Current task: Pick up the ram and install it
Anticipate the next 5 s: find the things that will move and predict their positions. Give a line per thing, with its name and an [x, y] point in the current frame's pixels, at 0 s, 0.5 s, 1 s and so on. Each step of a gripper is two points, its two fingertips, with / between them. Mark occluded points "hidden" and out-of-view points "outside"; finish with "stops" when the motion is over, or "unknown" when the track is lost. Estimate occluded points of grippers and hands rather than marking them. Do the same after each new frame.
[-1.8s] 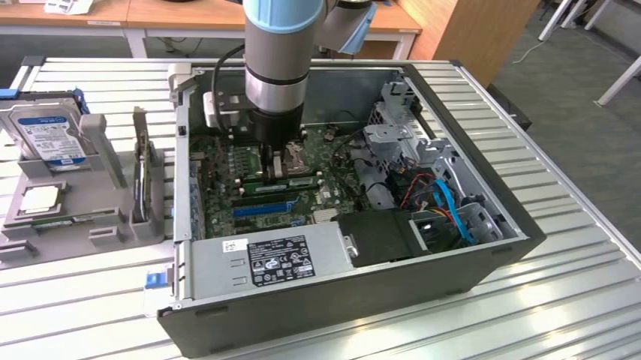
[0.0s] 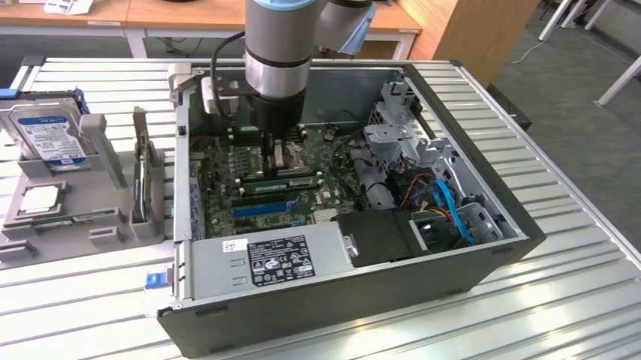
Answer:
black robot gripper: [270, 176]/[270, 173] [270, 172]/[270, 169] [270, 167]/[270, 164] [270, 163]/[270, 160] [271, 158]/[271, 155] [271, 154]/[271, 151] [271, 149]/[271, 146] [272, 145]/[272, 142] [272, 141]/[272, 138] [273, 137]/[273, 134] [273, 134]/[273, 131]

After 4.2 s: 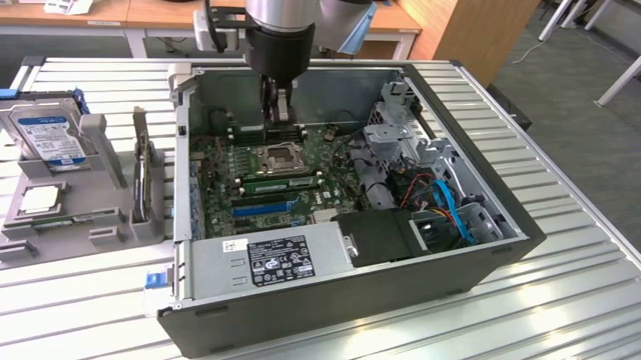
black robot gripper: [272, 139]/[272, 136] [273, 136]/[273, 133] [273, 133]/[273, 130] [273, 130]/[273, 127] [274, 129]/[274, 126] [276, 128]/[276, 125] [279, 128]/[279, 125] [284, 128]/[284, 125] [289, 128]/[289, 125] [293, 128]/[293, 125] [297, 127]/[297, 124]

